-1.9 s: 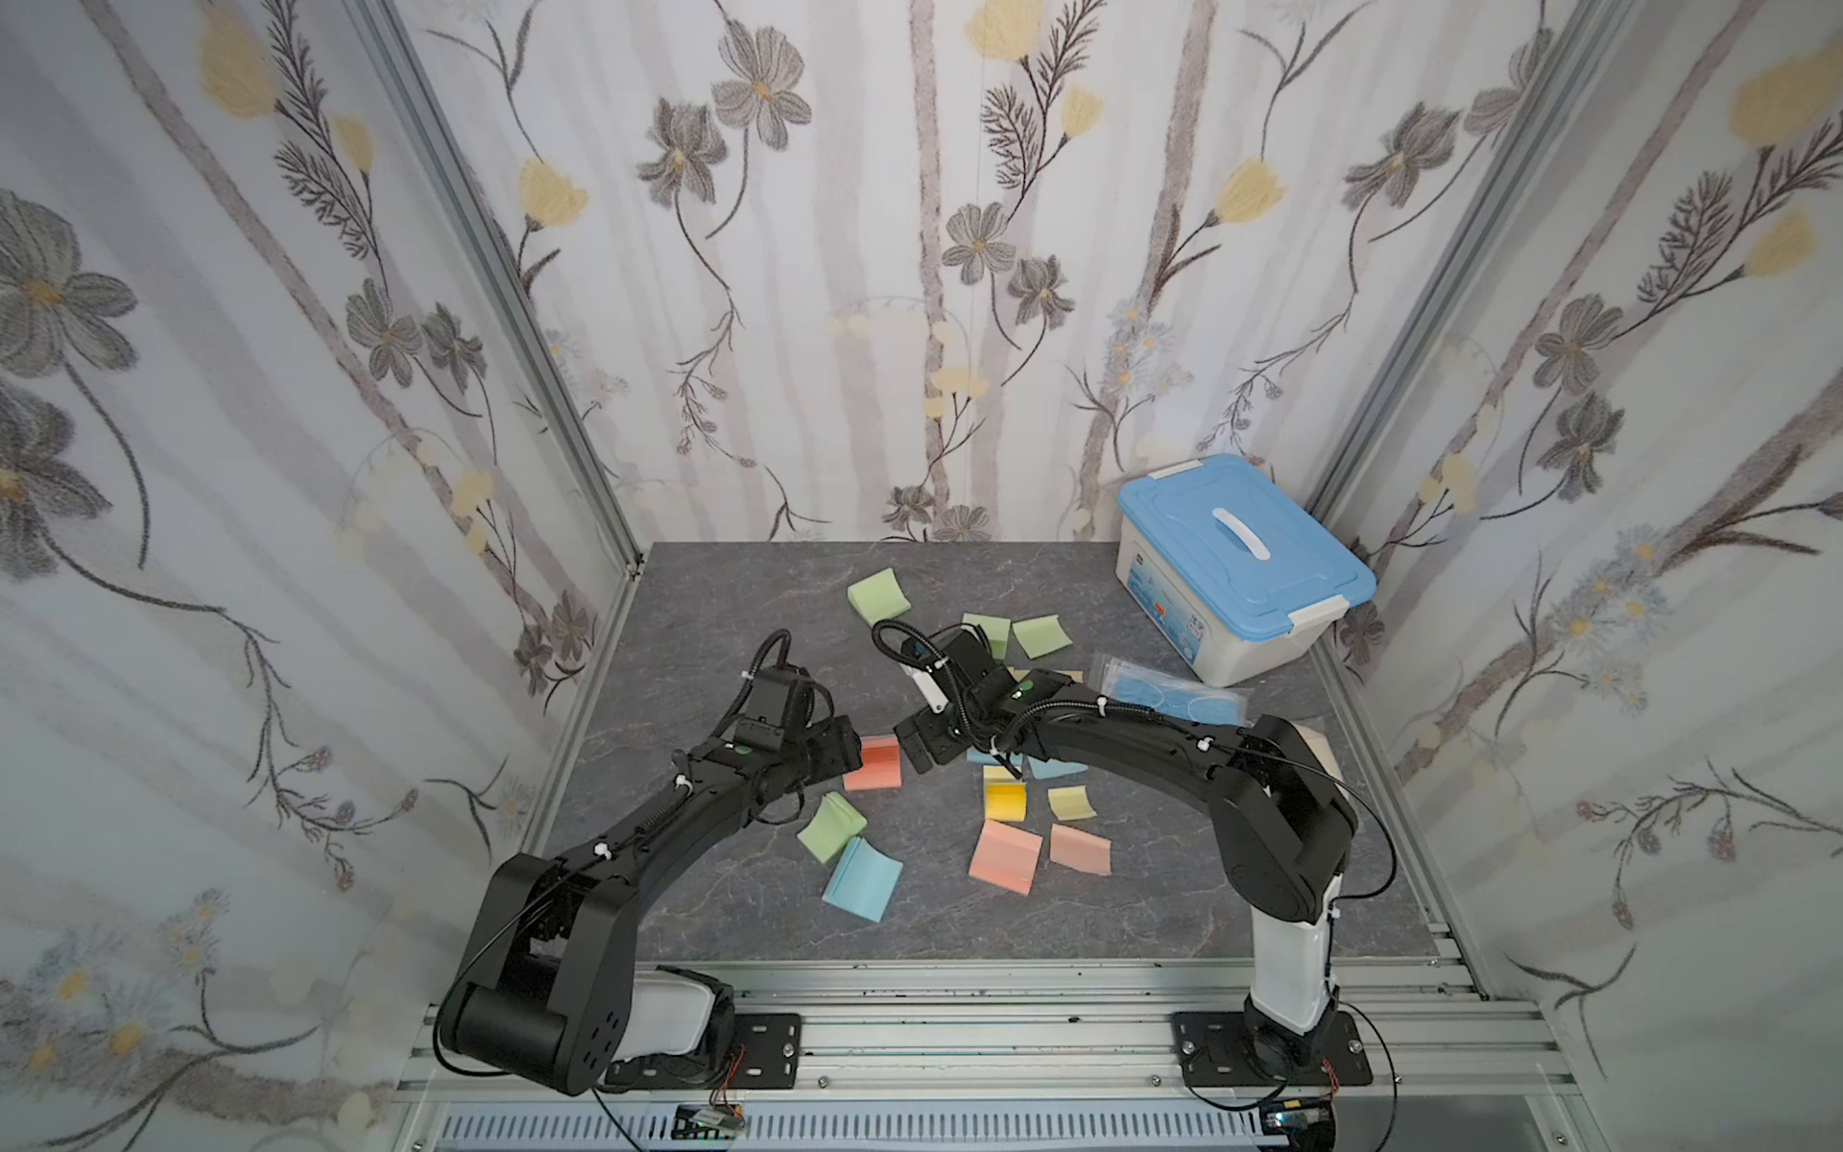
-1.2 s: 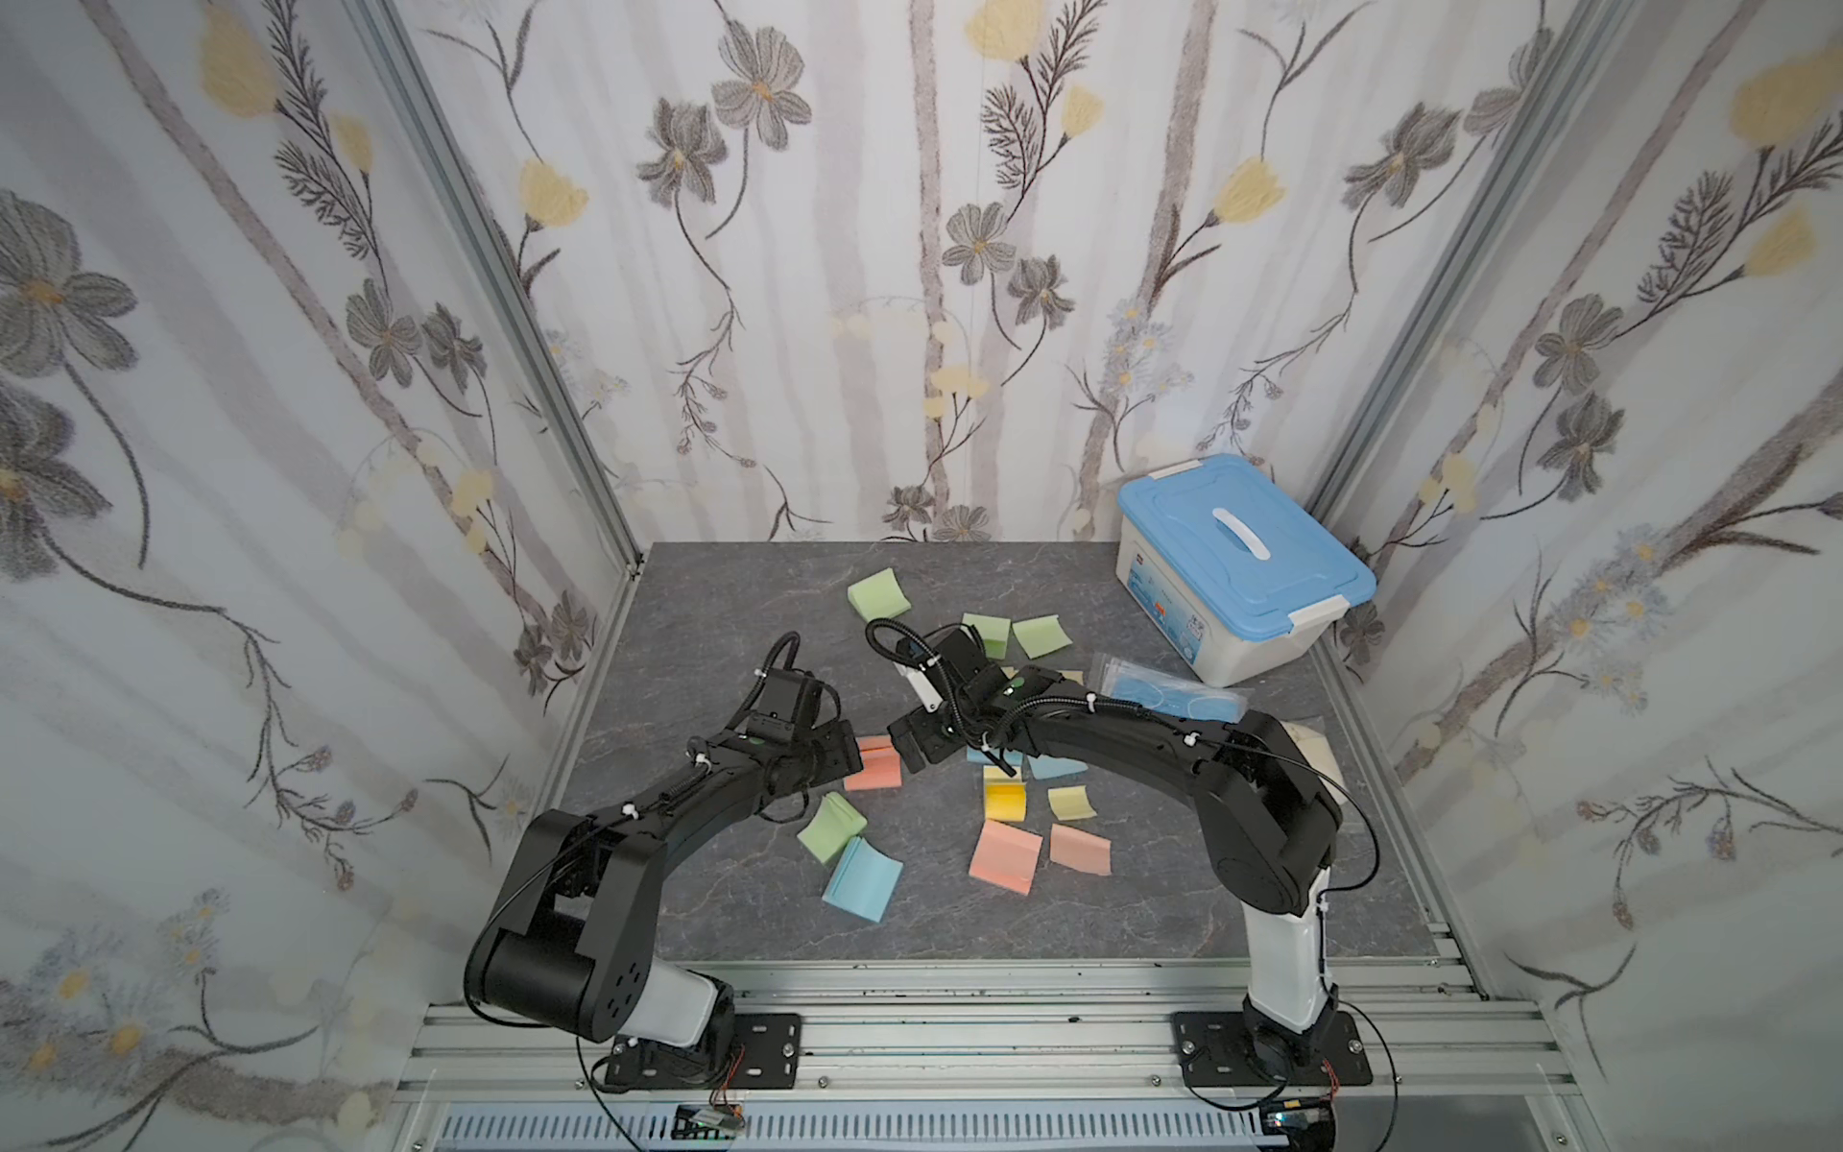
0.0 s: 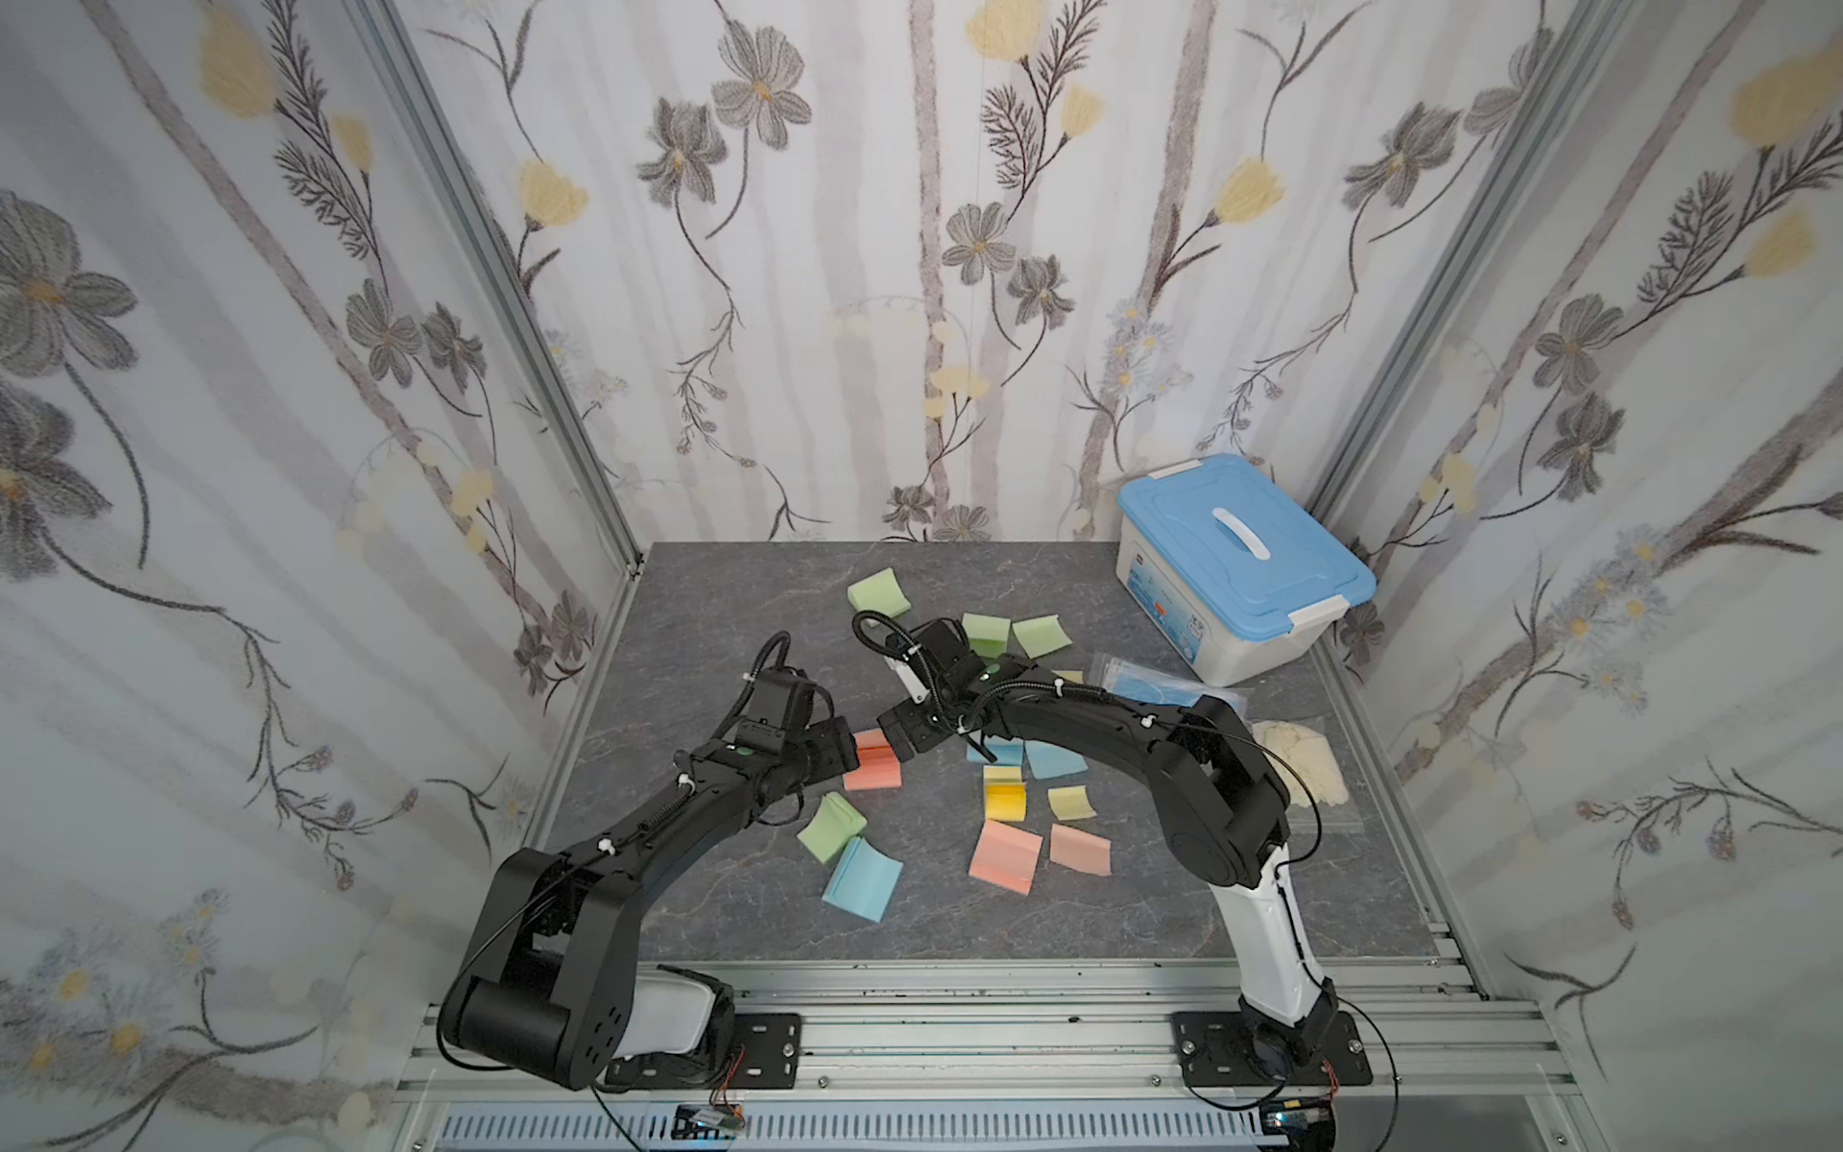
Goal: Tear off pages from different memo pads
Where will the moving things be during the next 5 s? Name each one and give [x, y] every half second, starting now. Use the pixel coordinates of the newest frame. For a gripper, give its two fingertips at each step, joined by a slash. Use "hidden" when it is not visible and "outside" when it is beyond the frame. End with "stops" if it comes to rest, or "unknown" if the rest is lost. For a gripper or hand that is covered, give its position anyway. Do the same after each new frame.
pink memo pad: [870, 760] [870, 761] [870, 763] [870, 763] [870, 763] [870, 763] [879, 747] [909, 743] [924, 770] [891, 748] [837, 729]
pink memo page: [870, 760] [870, 761] [870, 763] [870, 763] [870, 763] [870, 763] [879, 747] [909, 740] [933, 761] [935, 722] [921, 688]
left gripper: [852, 760]/[852, 769] [854, 763]/[854, 771] [855, 765]/[855, 773] [840, 762]/[844, 774] [803, 752]/[815, 772] [803, 752]/[815, 772] [837, 729]/[842, 765] [890, 731]/[876, 772] [921, 757]/[916, 771] [890, 741]/[886, 753] [840, 726]/[837, 738]
right gripper: [884, 732]/[901, 757] [882, 737]/[898, 760] [880, 743]/[895, 762] [875, 748]/[889, 763] [867, 752]/[878, 763] [869, 743]/[883, 756] [885, 718]/[900, 730] [912, 719]/[923, 724] [937, 733]/[948, 739] [943, 710]/[953, 716] [928, 686]/[937, 692]

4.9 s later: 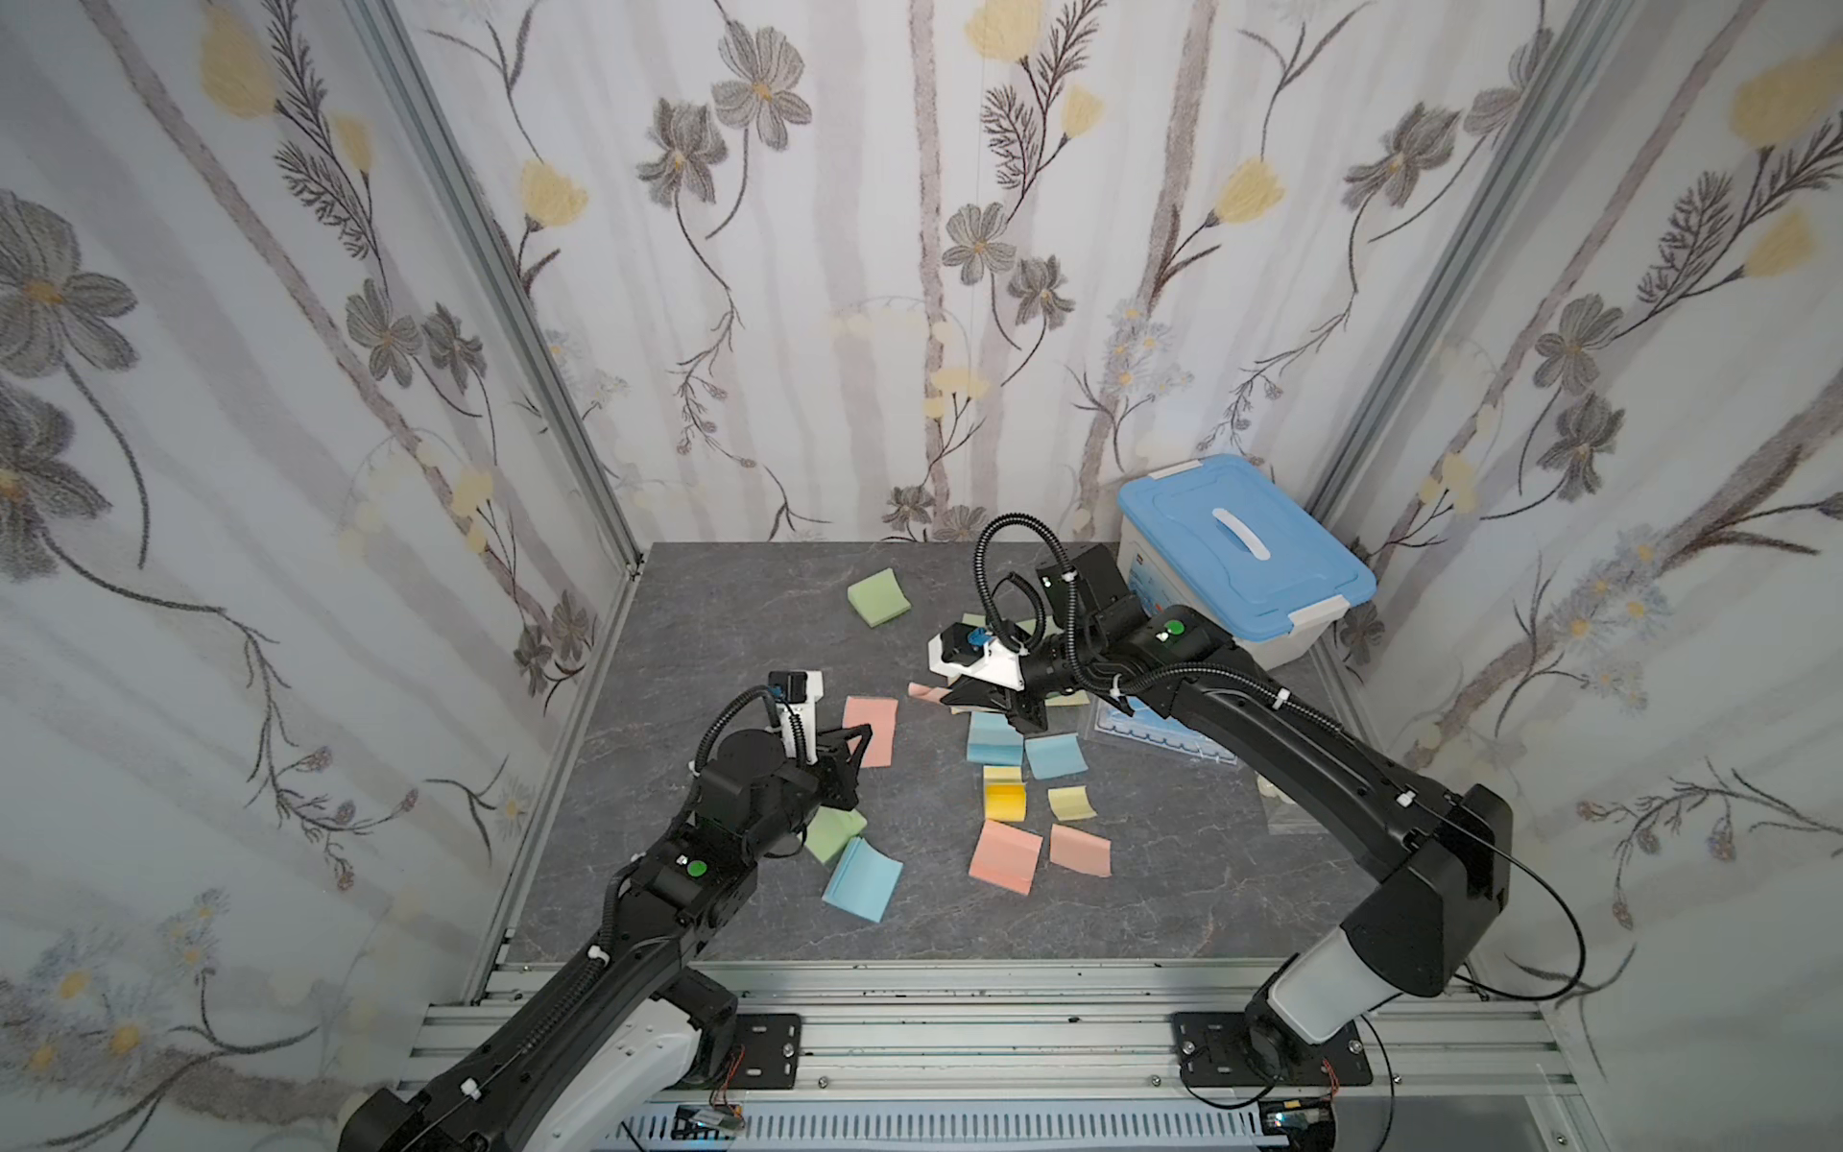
pink memo pad: [867, 732] [795, 731] [788, 734] [789, 737] [817, 694] [849, 666] [861, 652] stops
pink memo page: [936, 694] hidden hidden hidden [919, 648] stops
left gripper: [867, 729]/[864, 740] [795, 733]/[799, 742] [786, 737]/[791, 745] [786, 737]/[792, 746] [816, 698]/[822, 707] [847, 663]/[850, 672] [855, 646]/[858, 655] [860, 598]/[858, 616] [869, 574]/[867, 594] [877, 587]/[874, 601] [885, 594]/[881, 606]
right gripper: [947, 694]/[956, 700] [909, 663]/[918, 669] [904, 661]/[913, 667] [909, 672]/[915, 684] [954, 660]/[980, 686] [1043, 710]/[1070, 759] [1052, 736]/[1083, 794] [1042, 742]/[1074, 799] [1033, 747]/[1065, 805] [1027, 751]/[1058, 806] [1020, 755]/[1053, 808]

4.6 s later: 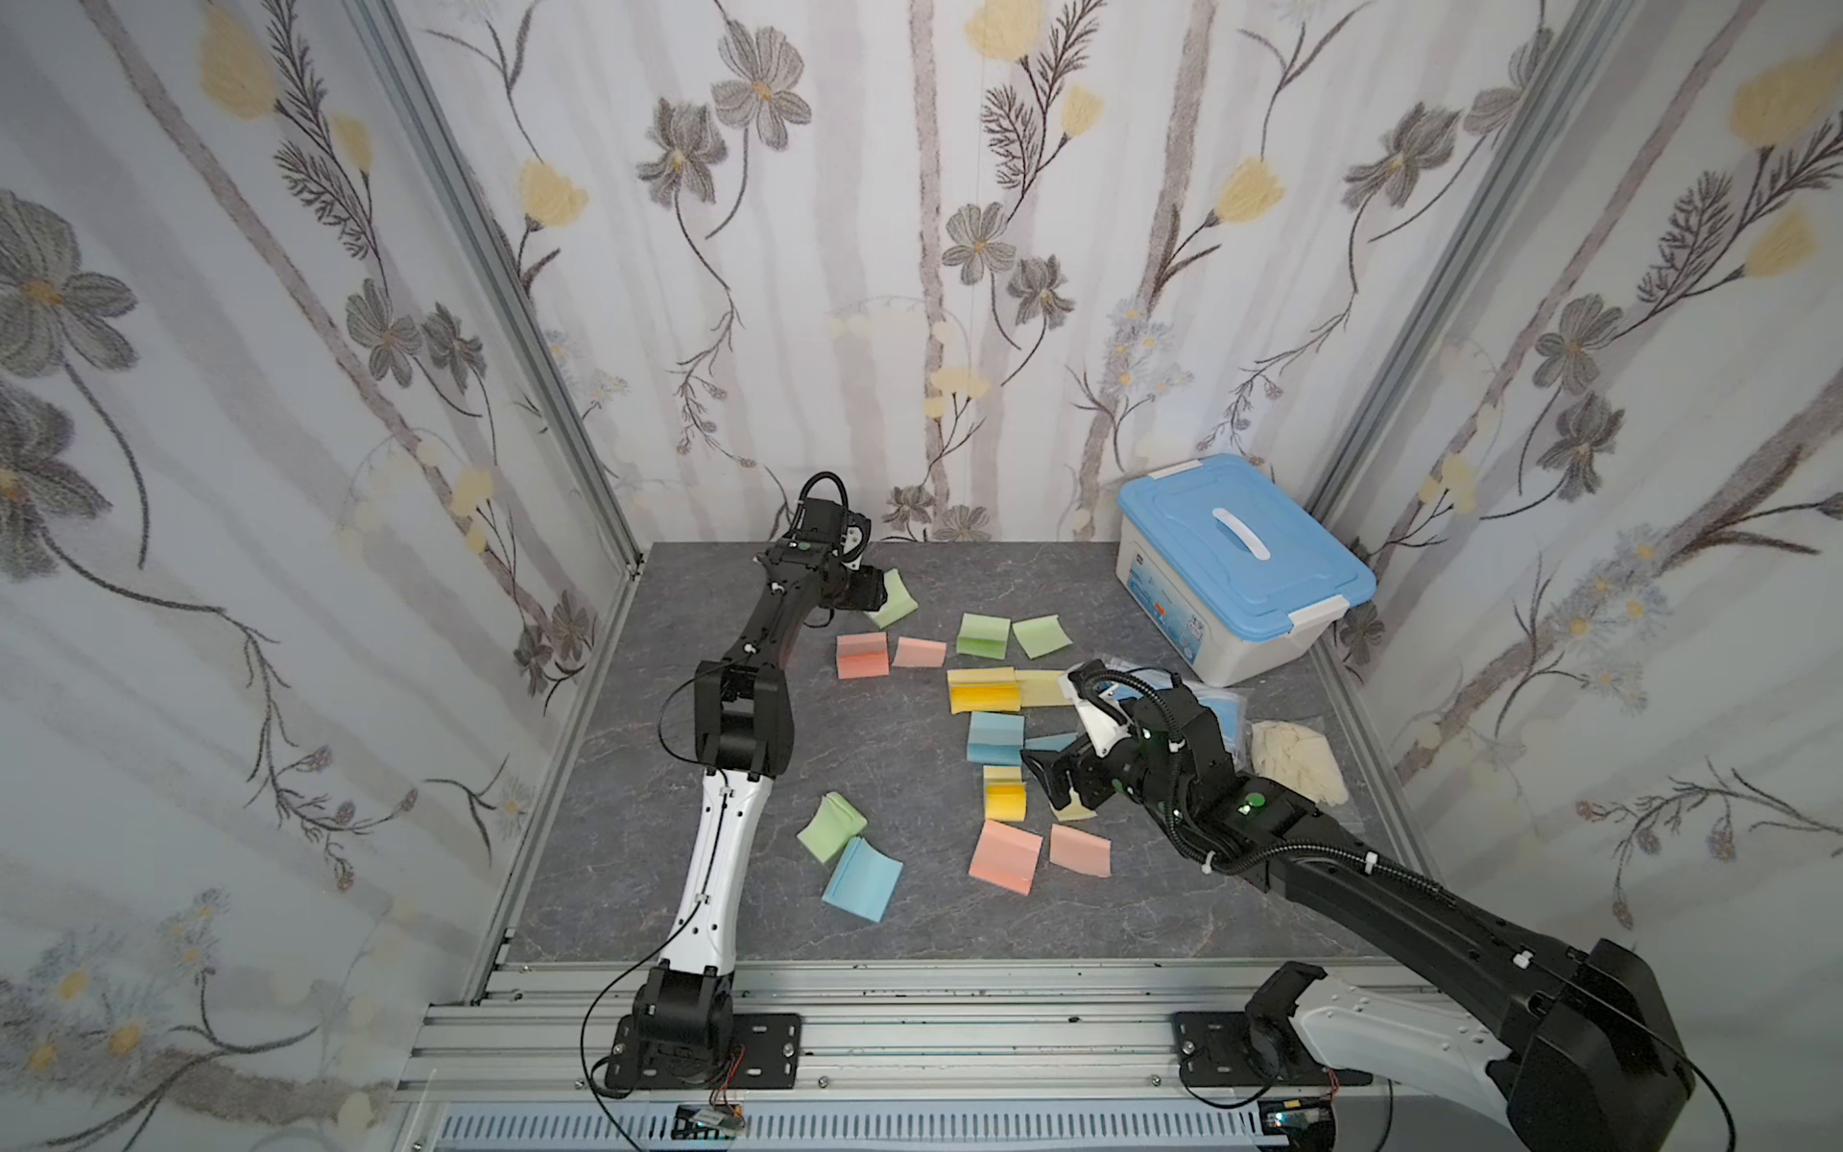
green memo pad: [887, 599] [895, 600] [903, 602] [910, 605] [875, 593] [841, 585] [846, 717] [872, 752] [870, 750] [870, 749] [896, 766]
green memo page: [887, 599] [895, 600] [903, 602] [910, 605] [875, 593] [841, 585] [846, 717] [872, 752] [870, 750] [870, 749] [896, 766]
left gripper: [878, 593]/[875, 605] [887, 595]/[883, 606] [897, 596]/[891, 607] [904, 596]/[898, 608] [887, 585]/[881, 593] [847, 576]/[844, 585] [854, 708]/[856, 717] [880, 733]/[881, 744] [852, 709]/[857, 721] [857, 706]/[860, 717] [887, 746]/[887, 757]

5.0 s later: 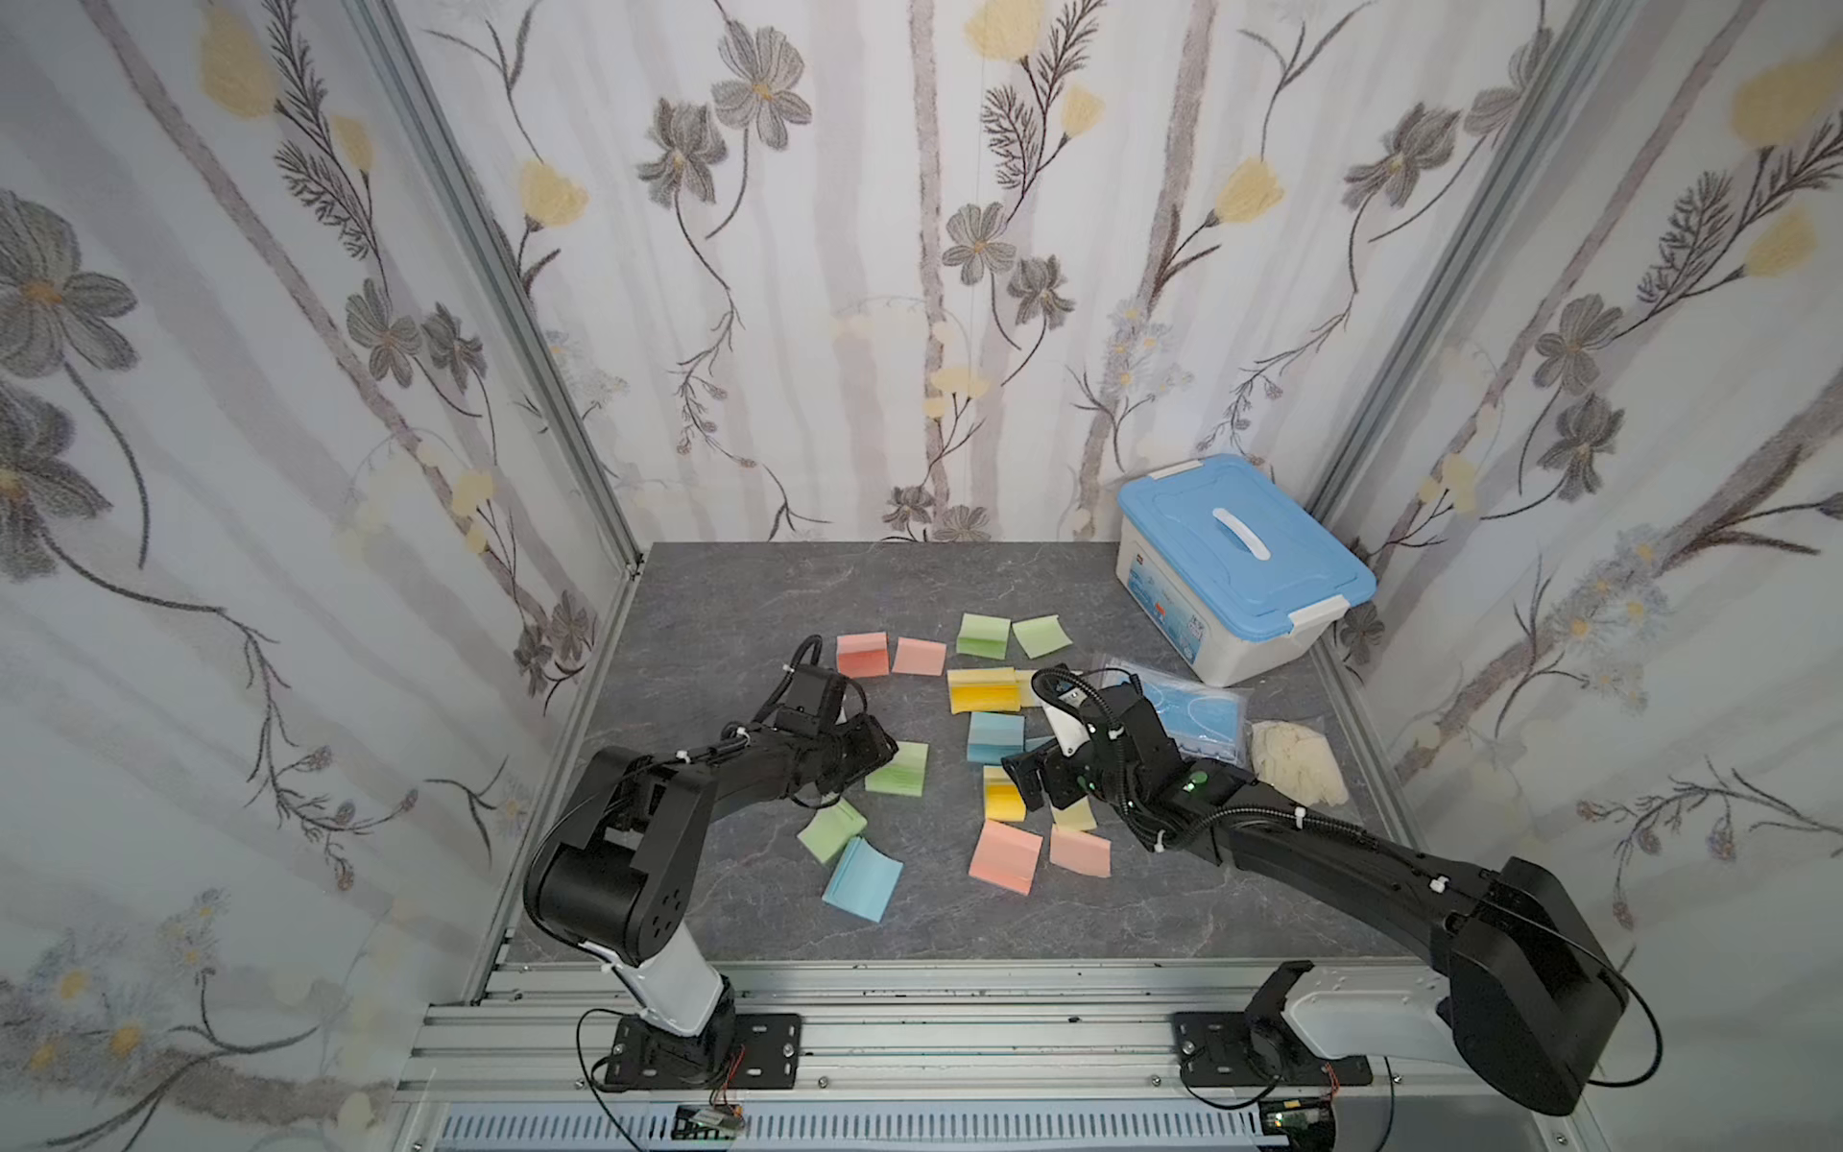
left gripper: [887, 746]/[887, 757] [904, 749]/[904, 760] [914, 766]/[911, 780] [916, 771]/[913, 783] [909, 774]/[906, 786] [904, 772]/[904, 783] [904, 772]/[904, 783] [904, 772]/[904, 783] [892, 766]/[892, 781] [844, 766]/[847, 792] [841, 752]/[844, 798]
right gripper: [1005, 760]/[1034, 809] [1005, 760]/[1034, 809] [1003, 763]/[1031, 809] [1000, 763]/[1029, 809] [995, 763]/[1023, 809] [950, 755]/[976, 795] [933, 757]/[962, 795] [924, 757]/[952, 791] [919, 761]/[945, 787] [919, 772]/[939, 786] [936, 757]/[947, 766]

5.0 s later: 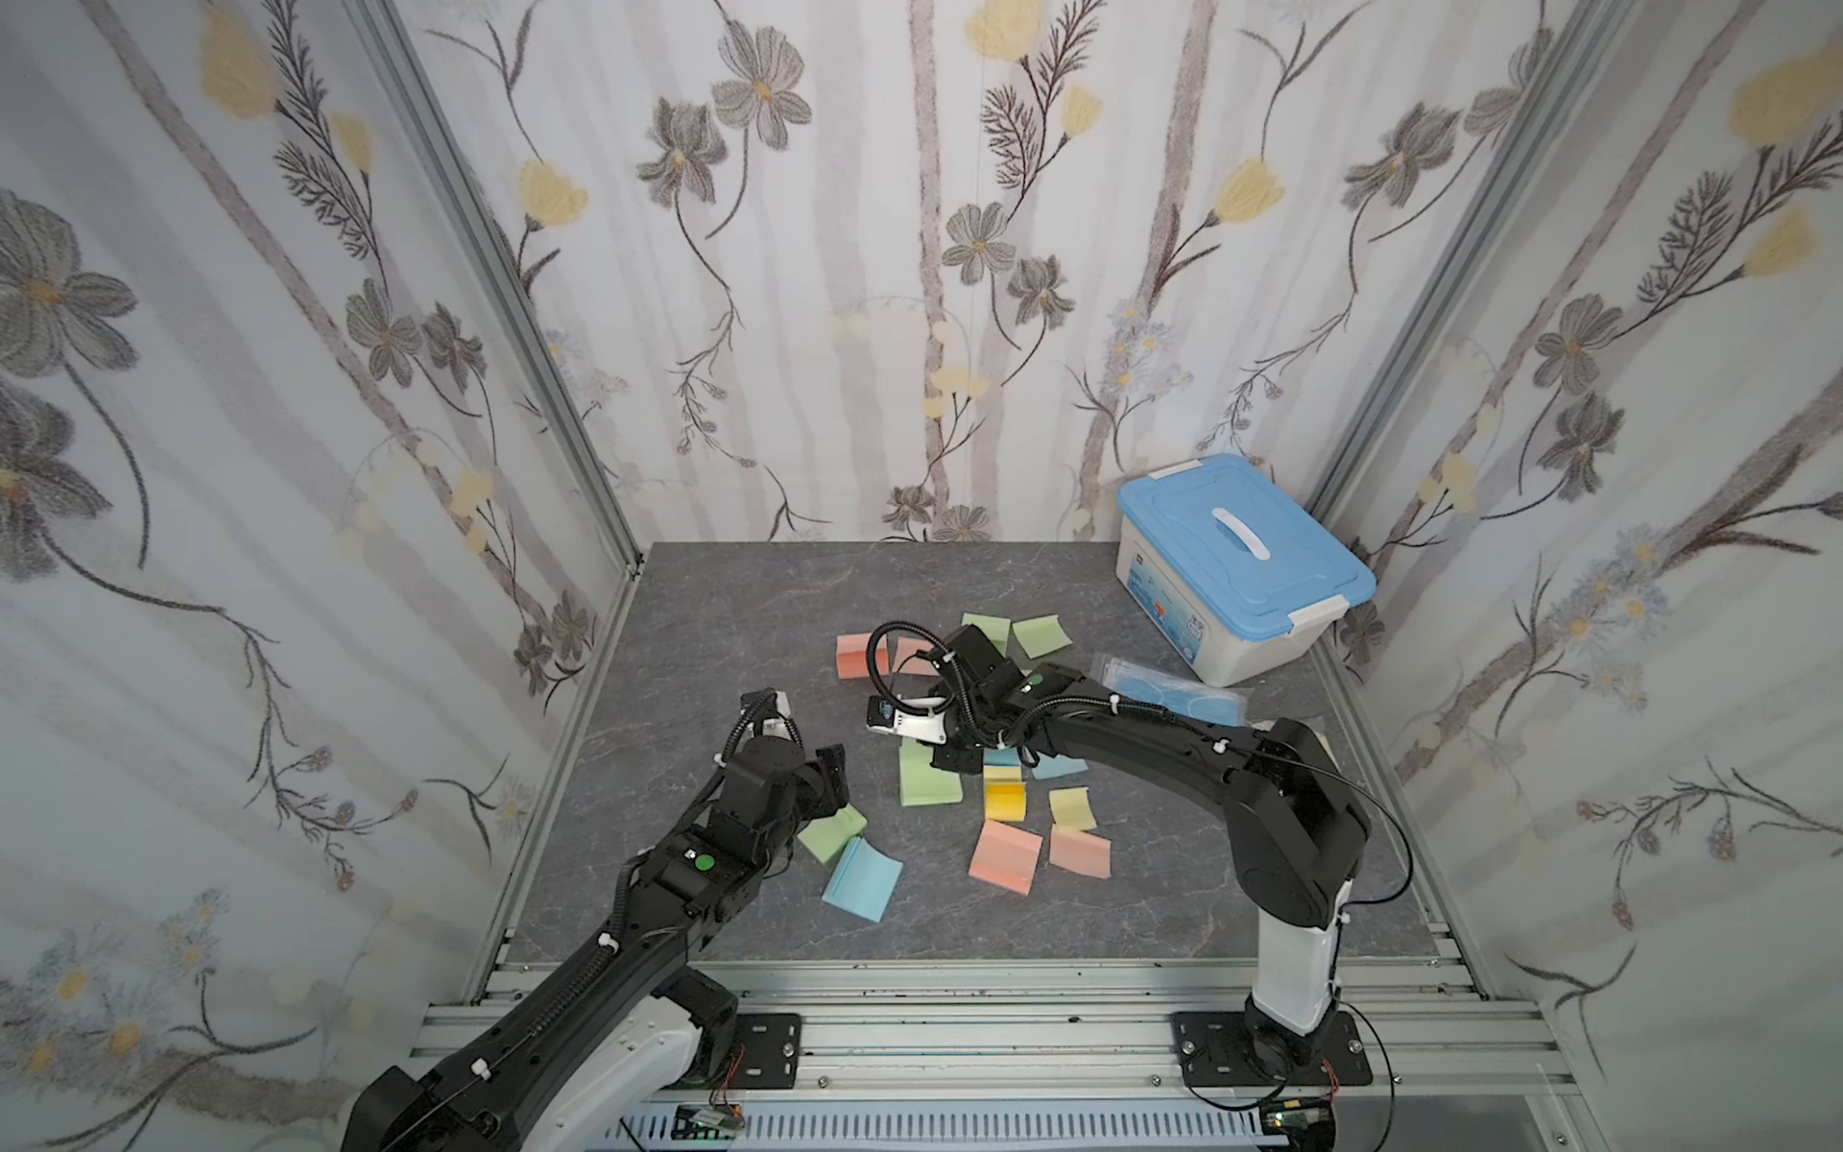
green memo pad: [930, 772] [924, 778] [924, 783] [897, 764] [861, 749] [792, 749] [782, 749] [806, 728] [830, 715] [852, 706] [852, 713]
green memo page: [930, 769] [927, 769] [930, 775] [946, 709] [959, 657] hidden [910, 706] stops
left gripper: [841, 752]/[844, 798] [901, 752]/[887, 798] [936, 772]/[927, 789] [901, 759]/[895, 773] [858, 750]/[857, 761] [789, 754]/[793, 763] [779, 752]/[785, 761] [806, 736]/[811, 744] [827, 717]/[829, 727] [847, 700]/[844, 711] [836, 720]/[837, 744]
right gripper: [936, 757]/[947, 766] [933, 734]/[947, 743] [939, 752]/[950, 757] [955, 708]/[966, 716] [960, 679]/[971, 688] [921, 706]/[930, 712] [911, 718]/[919, 726] [928, 725]/[960, 749] [957, 748]/[997, 784] [988, 775]/[1031, 821] [992, 766]/[1029, 816]

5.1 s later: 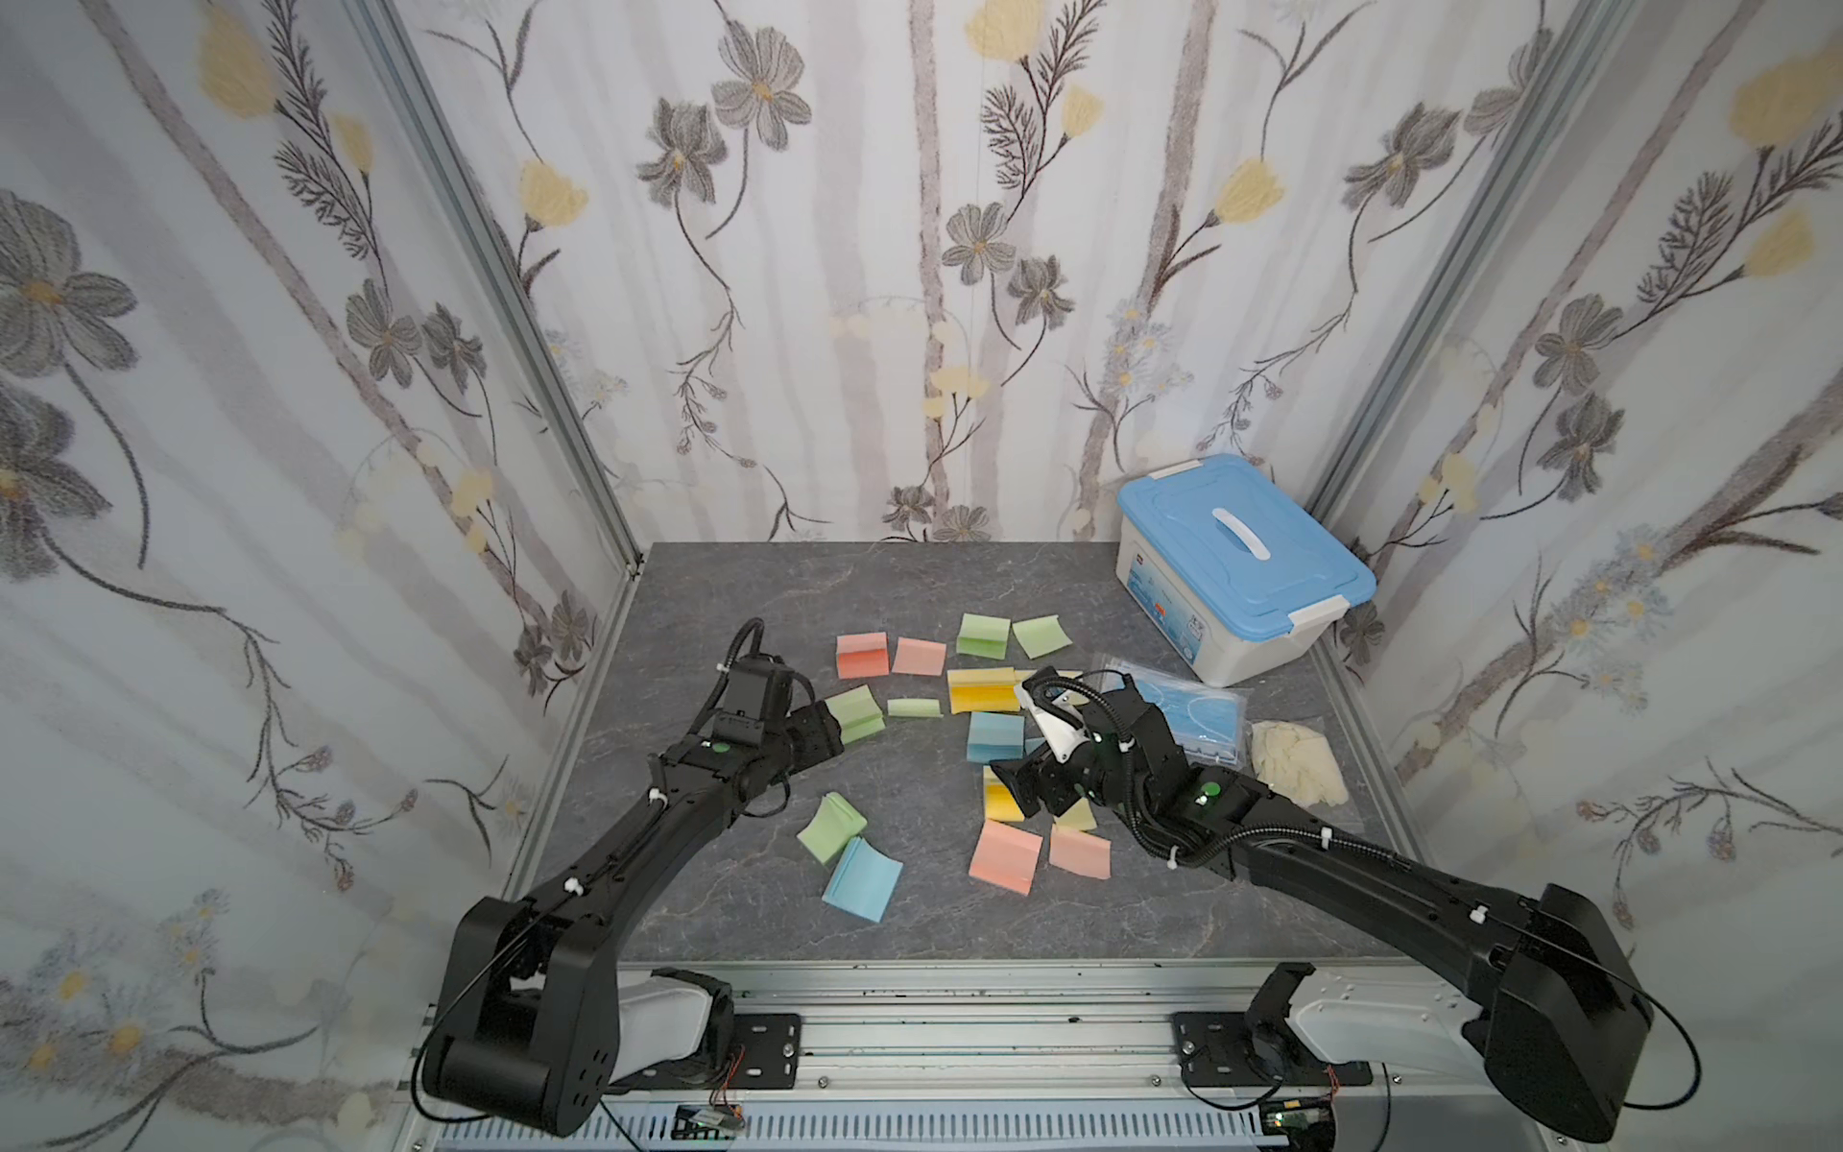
small green memo pad: [832, 827] [832, 827] [853, 809] [873, 792] [890, 778] stops
left gripper: [832, 726]/[835, 752] [803, 818]/[809, 841] [829, 801]/[833, 821] [855, 785]/[857, 802] [880, 773]/[879, 787] [899, 778]/[896, 793] [899, 781]/[897, 795] [889, 784]/[889, 798] [883, 788]/[883, 802] [869, 793]/[869, 809] [837, 797]/[839, 819]
right gripper: [994, 763]/[1028, 815] [921, 792]/[959, 832] [932, 793]/[967, 834] [942, 794]/[975, 836] [950, 795]/[981, 839] [950, 796]/[981, 839] [960, 789]/[989, 832] [946, 786]/[974, 828] [908, 772]/[937, 809] [891, 771]/[921, 801] [888, 780]/[915, 799]

